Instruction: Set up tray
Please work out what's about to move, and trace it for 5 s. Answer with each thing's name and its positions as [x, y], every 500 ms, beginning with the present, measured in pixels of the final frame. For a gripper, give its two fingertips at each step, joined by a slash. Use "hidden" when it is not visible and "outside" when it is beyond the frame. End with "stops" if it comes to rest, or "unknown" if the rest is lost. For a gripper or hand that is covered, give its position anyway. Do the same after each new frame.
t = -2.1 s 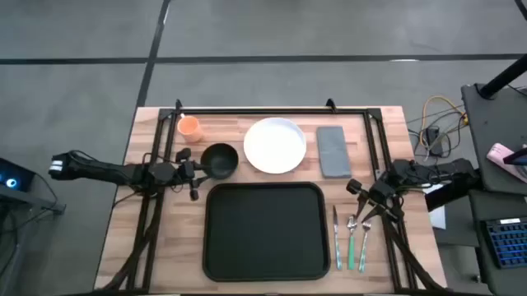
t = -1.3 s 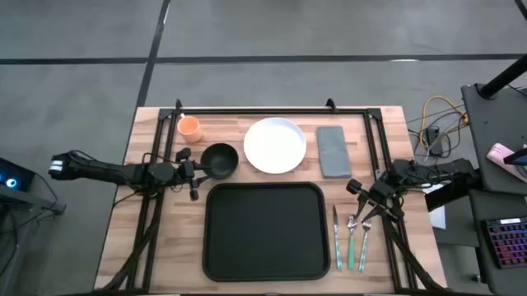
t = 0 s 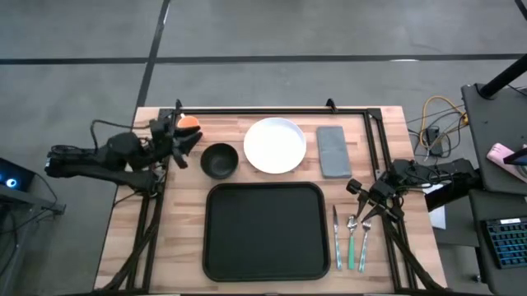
robot's left gripper: [203, 128]/[206, 132] [188, 116]/[193, 119] [192, 120]/[197, 123] [188, 117]/[196, 122] [186, 125]/[197, 132] [191, 129]/[201, 137] [188, 123]/[198, 130] [190, 127]/[200, 134] [191, 129]/[200, 136] [194, 132]/[197, 134] [195, 132]/[195, 132]

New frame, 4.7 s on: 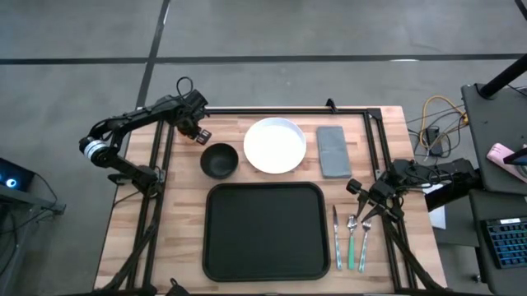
robot's left gripper: [195, 133]/[195, 134] [194, 132]/[194, 132] [208, 127]/[208, 127] [223, 155]/[223, 155] [226, 184]/[226, 184] [238, 199]/[238, 199] [235, 203]/[235, 204] [234, 206]/[234, 206] [232, 206]/[232, 206] [231, 206]/[232, 207] [230, 202]/[234, 206]

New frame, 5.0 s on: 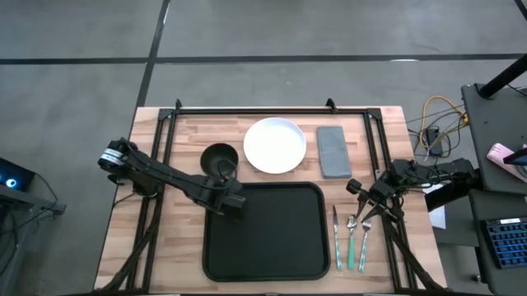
robot's left gripper: [230, 202]/[234, 206] [222, 179]/[228, 184] [219, 164]/[228, 172] [223, 162]/[231, 171] [231, 163]/[238, 173] [231, 163]/[238, 173] [245, 146]/[254, 155] [244, 125]/[252, 129] [242, 133]/[250, 136] [239, 136]/[247, 138] [240, 138]/[248, 141]

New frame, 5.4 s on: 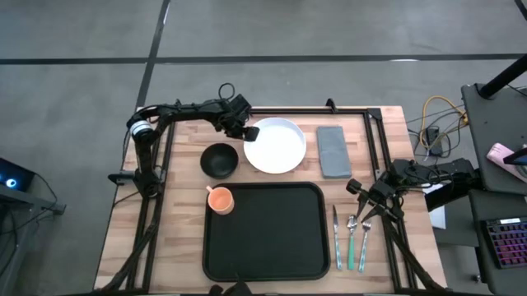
white plate: [275, 146] [275, 146] [275, 146] [275, 146] [275, 146] [278, 143] [282, 140] [287, 143] [293, 155] [299, 166] [295, 185]
robot's left gripper: [244, 137]/[252, 139] [244, 140]/[251, 141] [243, 142]/[250, 144] [245, 140]/[253, 142] [246, 142]/[250, 143] [249, 143]/[249, 143] [253, 137]/[253, 137] [259, 121]/[259, 121] [256, 122]/[256, 122] [262, 153]/[262, 153] [261, 183]/[261, 183]

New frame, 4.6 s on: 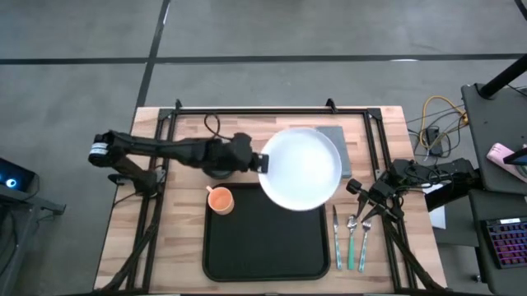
white plate: [300, 169] [294, 189] [287, 210] [282, 222] [277, 229] [272, 233] [268, 238] [262, 243] [259, 245] stops
robot's left gripper: [263, 159]/[263, 159] [260, 188]/[260, 188] [250, 206]/[250, 206] [251, 229]/[251, 229] [240, 229]/[240, 229] [239, 230]/[239, 230] [232, 233]/[232, 233] [228, 237]/[228, 237] [226, 238]/[226, 238] stops

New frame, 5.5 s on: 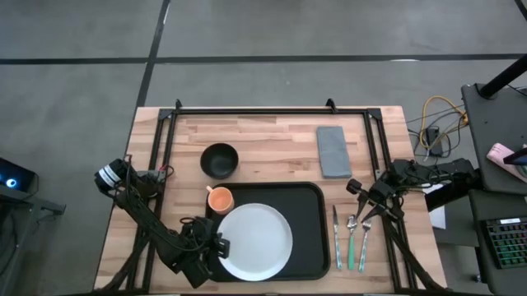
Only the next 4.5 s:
robot's left gripper: [222, 236]/[222, 236] [221, 236]/[221, 236] [220, 236]/[220, 236] [218, 235]/[223, 238] [215, 232]/[221, 235] [212, 206]/[216, 211] [220, 177]/[225, 180] [224, 166]/[229, 170] [229, 162]/[233, 168] [227, 159]/[235, 168]

